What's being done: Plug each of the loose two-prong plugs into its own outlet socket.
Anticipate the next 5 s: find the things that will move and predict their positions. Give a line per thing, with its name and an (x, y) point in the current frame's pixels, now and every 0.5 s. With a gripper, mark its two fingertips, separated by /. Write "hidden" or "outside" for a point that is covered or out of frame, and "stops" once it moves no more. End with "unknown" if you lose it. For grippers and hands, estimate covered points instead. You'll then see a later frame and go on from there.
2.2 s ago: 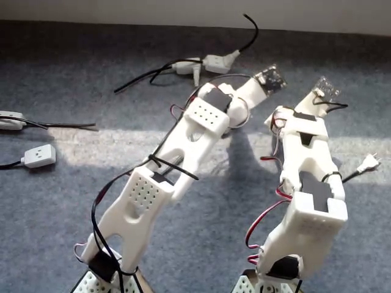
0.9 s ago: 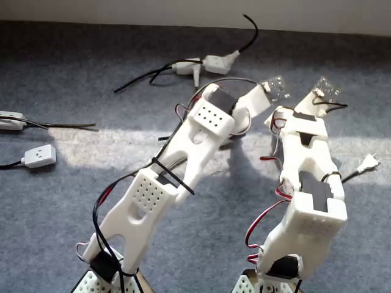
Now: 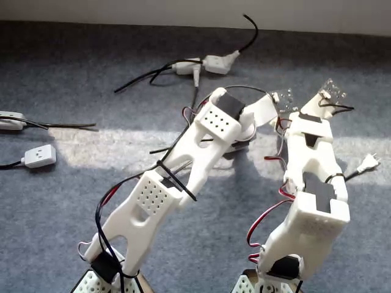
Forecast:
white two-prong plug with black cord: (206, 142) (206, 148) (206, 148) (206, 148) (206, 148) (206, 148) (206, 148) (206, 148) stops
left gripper: (231, 132)/(234, 143) (230, 129)/(236, 146) (195, 121)/(207, 129) (160, 112)/(178, 112) (132, 106)/(155, 99) (132, 108)/(152, 100) stops
right gripper: (287, 139)/(298, 146) (287, 139)/(298, 146) (275, 130)/(291, 136) (264, 121)/(284, 125) (251, 118)/(273, 117) (231, 136)/(247, 123) (221, 148)/(231, 128) (224, 150)/(230, 130) (221, 149)/(224, 131) (222, 144)/(224, 125) (224, 148)/(225, 131)

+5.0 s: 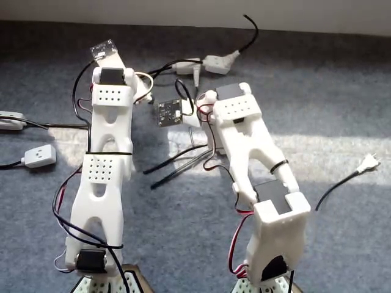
white two-prong plug with black cord: (203, 149) (203, 150) (204, 150) (204, 148) (204, 146) (202, 131) (225, 80) (261, 57) (261, 91) (233, 105) (230, 104)
left gripper: (132, 110)/(151, 101) (132, 110)/(151, 101) (132, 110)/(151, 101) (132, 110)/(151, 101) (132, 110)/(151, 101) (131, 110)/(150, 101) (130, 109)/(149, 101) (148, 112)/(170, 107) (167, 106)/(191, 105) (150, 91)/(171, 88) (136, 98)/(155, 91)
right gripper: (224, 148)/(225, 131) (223, 150)/(225, 136) (224, 150)/(225, 137) (226, 148)/(227, 135) (227, 147)/(228, 135) (227, 136)/(228, 123) (233, 96)/(239, 87) (249, 58)/(261, 55) (257, 46)/(279, 46) (244, 52)/(276, 55) (236, 83)/(262, 84)

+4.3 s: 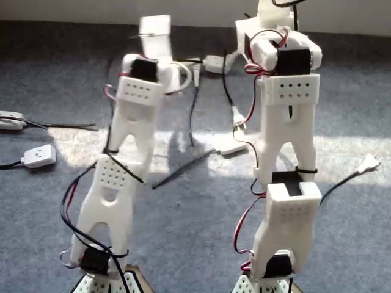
white two-prong plug with black cord: (233, 105) (231, 105) (229, 104) (227, 103) (205, 103) (138, 111) (139, 126) stops
left gripper: (156, 89)/(177, 87) (142, 95)/(161, 90) (128, 102)/(145, 92) (119, 106)/(136, 93) (110, 106)/(126, 93) (70, 112)/(83, 97) (88, 110)/(103, 96) (145, 122)/(161, 109) (141, 143)/(157, 130) (143, 148)/(160, 133) (149, 145)/(166, 129)
right gripper: (247, 40)/(282, 43) (239, 71)/(267, 72) (231, 102)/(253, 102) (228, 122)/(243, 120) (211, 124)/(222, 120) (150, 131)/(162, 124) (161, 101)/(187, 98) (202, 81)/(224, 76) (205, 80)/(228, 75) stops

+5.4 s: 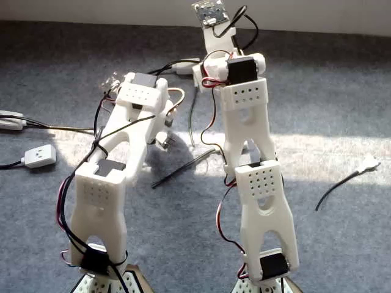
white two-prong plug with black cord: (143, 126) (144, 126) (144, 125) (147, 120) (149, 98) (154, 54) (162, 31) (164, 25) (147, 16) (155, 51) (161, 78)
left gripper: (151, 145)/(167, 129) (154, 144)/(170, 128) (156, 143)/(167, 130) (160, 139)/(169, 128) (165, 115)/(173, 105) (177, 72)/(184, 62) (188, 50)/(196, 40) (189, 40)/(198, 29) (166, 31)/(175, 15) (177, 67)/(184, 53) (186, 92)/(191, 81)
right gripper: (206, 79)/(229, 75) (206, 79)/(229, 75) (206, 79)/(229, 75) (206, 79)/(229, 75) (222, 73)/(245, 70) (256, 58)/(280, 60) (278, 51)/(302, 57) (287, 50)/(310, 60) (283, 59)/(306, 65) (262, 84)/(285, 85) (239, 110)/(260, 108)

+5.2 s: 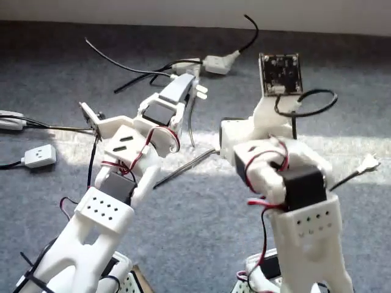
white two-prong plug with black cord: (161, 74) (169, 92) (173, 101) (163, 134) (165, 148) (171, 156) (182, 173) (182, 178) (151, 174) (140, 203) (136, 215)
left gripper: (186, 86)/(191, 74) (197, 112)/(203, 100) (200, 125)/(206, 114) (203, 133)/(209, 123) (202, 132)/(207, 122) (208, 136)/(213, 128) (211, 156)/(217, 142) (197, 172)/(202, 141) (167, 171)/(167, 142) (149, 169)/(170, 156) (130, 176)/(165, 170)
right gripper: (225, 124)/(243, 121) (205, 133)/(213, 131) (201, 136)/(213, 131) (213, 132)/(218, 129) (222, 125)/(228, 120) (226, 123)/(232, 118) (236, 120)/(242, 114) (247, 122)/(253, 116) (260, 125)/(266, 119) stops

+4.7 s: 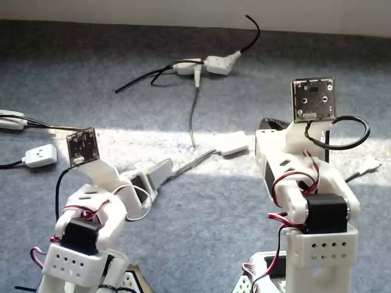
white two-prong plug with black cord: (136, 215) (136, 215) (136, 215) (135, 214) (128, 210) (130, 197) (151, 172) (161, 167) (160, 176) (166, 180) (168, 179)
left gripper: (142, 168)/(170, 161) (122, 181)/(161, 175) (127, 186)/(164, 185) (132, 190)/(163, 193) (138, 189)/(149, 196) (142, 178)/(153, 184) (165, 147)/(176, 150) (179, 138)/(192, 139) (181, 146)/(193, 148) (187, 152)/(199, 154) (190, 151)/(201, 154)
right gripper: (260, 125)/(266, 119) (260, 125)/(266, 119) (260, 125)/(266, 119) (260, 125)/(266, 119) (260, 125)/(266, 119) (260, 125)/(266, 119) (259, 125)/(265, 119) (233, 132)/(239, 126) (194, 146)/(200, 141) (178, 148)/(184, 143) (176, 154)/(182, 150)

